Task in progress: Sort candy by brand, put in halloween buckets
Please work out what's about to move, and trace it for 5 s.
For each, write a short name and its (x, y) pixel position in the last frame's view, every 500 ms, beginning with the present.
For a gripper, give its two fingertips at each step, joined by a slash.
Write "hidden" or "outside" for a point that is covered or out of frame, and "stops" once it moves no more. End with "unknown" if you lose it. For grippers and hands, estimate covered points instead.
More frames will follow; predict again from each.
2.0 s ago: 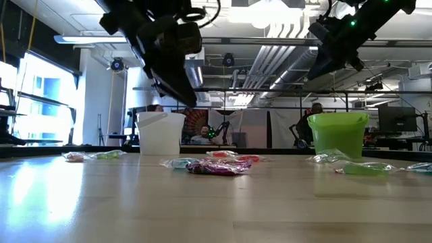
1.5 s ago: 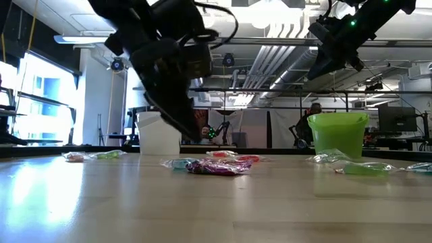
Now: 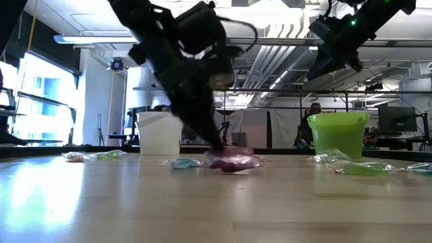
purple wrapped candy: (233, 161) (247, 126) (261, 91) (272, 60) (278, 40) (280, 29) (277, 20) (286, 18) (317, 49) (333, 79) (334, 97)
robot's left gripper: (222, 149)/(222, 149) (257, 94)/(257, 94) (257, 65)/(257, 65) (262, 51)/(262, 51) (266, 39)/(266, 39) (269, 28)/(269, 28) (268, 30)/(269, 24) (253, 32)/(256, 20) stops
robot's right gripper: (307, 79)/(307, 79) (306, 77)/(306, 77) (298, 67)/(298, 68) (284, 34)/(287, 46) (285, 27)/(288, 41) (282, 26)/(282, 31) (278, 24)/(278, 24) (286, 21)/(286, 22) (324, 50)/(324, 50) (340, 82)/(340, 82) (335, 99)/(335, 99)

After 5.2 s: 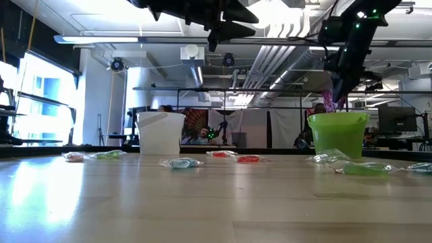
purple wrapped candy: (333, 103) (328, 115) hidden hidden hidden hidden hidden hidden hidden hidden hidden
robot's left gripper: (255, 32)/(259, 22) (253, 36)/(257, 26) (247, 50)/(251, 42) (241, 28)/(244, 20) (238, 19)/(241, 12) (230, 25)/(230, 24) (185, 52)/(185, 52) (155, 79)/(155, 79) (117, 117)/(118, 117) (101, 143)/(109, 146) (95, 151)/(102, 154)
robot's right gripper: (336, 103)/(336, 103) (334, 115)/(335, 115) (331, 108)/(341, 109) (332, 111)/(336, 111) (333, 128)/(334, 128) (322, 90)/(322, 90) (296, 57)/(296, 57) (264, 43)/(265, 44) (238, 46)/(242, 54) (236, 42)/(240, 50) (236, 40)/(239, 49)

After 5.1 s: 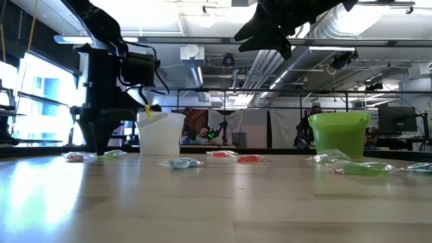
green candy in clear wrapper: (108, 155) (106, 153) (108, 146) (126, 110) (155, 68) (159, 83) (163, 99) (167, 114) hidden hidden hidden
robot's left gripper: (94, 151)/(101, 154) (91, 156)/(95, 158) (96, 153)/(97, 153) (118, 119)/(118, 119) (150, 78)/(150, 78) (158, 100)/(158, 100) (160, 118)/(160, 118) (162, 118)/(162, 118) (160, 126)/(160, 126) (159, 126)/(160, 126) (164, 113)/(168, 113)
robot's right gripper: (236, 40)/(239, 49) (236, 40)/(239, 49) (236, 40)/(239, 49) (236, 41)/(240, 49) (235, 40)/(239, 49) (235, 40)/(239, 49) (235, 40)/(239, 49) (235, 40)/(239, 49) (235, 40)/(239, 49) (235, 40)/(239, 49) (245, 44)/(248, 53)

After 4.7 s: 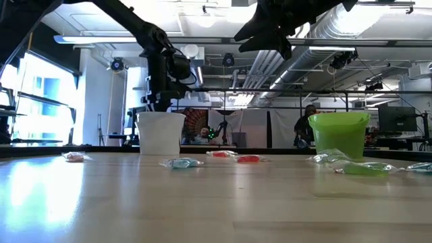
green candy in clear wrapper: (323, 159) (323, 159) (323, 159) (323, 159) (321, 158) (310, 150) (270, 114) (237, 73) (230, 61) stops
robot's left gripper: (159, 126)/(160, 126) (175, 96)/(179, 96) (191, 63)/(196, 59) (184, 50)/(188, 42) (184, 41)/(187, 30) (185, 36)/(188, 23) (186, 41)/(190, 25) (198, 68)/(206, 47) (217, 60)/(224, 38) (227, 58)/(231, 47) (227, 57)/(227, 56)
robot's right gripper: (236, 40)/(239, 49) (264, 48)/(267, 57) (305, 83)/(319, 90) (320, 123)/(341, 123) (316, 160)/(334, 157) (325, 161)/(326, 161) (273, 116)/(273, 116) (239, 72)/(239, 72) (236, 67)/(236, 67) stops

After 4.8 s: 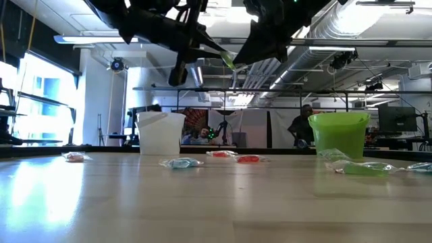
green candy in clear wrapper: (230, 61) (223, 63) (171, 82) hidden hidden hidden hidden hidden hidden hidden hidden
robot's left gripper: (228, 56)/(228, 55) (216, 57)/(216, 56) (170, 74)/(170, 74) (159, 102)/(159, 101) (160, 115)/(160, 115) (159, 125)/(160, 125) (165, 108)/(170, 107) (179, 69)/(183, 65) (169, 62)/(172, 56) (121, 62)/(120, 54) (92, 79)/(85, 70)
robot's right gripper: (236, 66)/(236, 66) (235, 64)/(239, 70) (234, 65)/(240, 70) (234, 66)/(240, 71) stops

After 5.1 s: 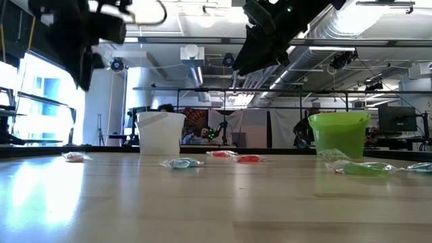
pink candy in clear wrapper: (76, 157) (75, 157) (73, 157) (73, 155) (83, 143) (146, 88) (158, 97) hidden hidden hidden hidden
robot's left gripper: (86, 91)/(79, 83) (71, 137)/(78, 135) (68, 156)/(76, 158) (67, 156)/(73, 156) (79, 141)/(83, 139) (140, 92)/(145, 88) (156, 94)/(161, 92) (158, 104)/(164, 102) (169, 75)/(177, 70) (162, 48)/(168, 38) (158, 43)/(161, 29)
robot's right gripper: (234, 69)/(240, 74) (234, 69)/(240, 74) (234, 69)/(240, 74) (234, 69)/(240, 74) (234, 69)/(240, 74) (234, 69)/(240, 74) (234, 69)/(240, 74) (239, 74)/(245, 79) (243, 106)/(247, 110) (265, 153)/(261, 152) (264, 162)/(263, 162)

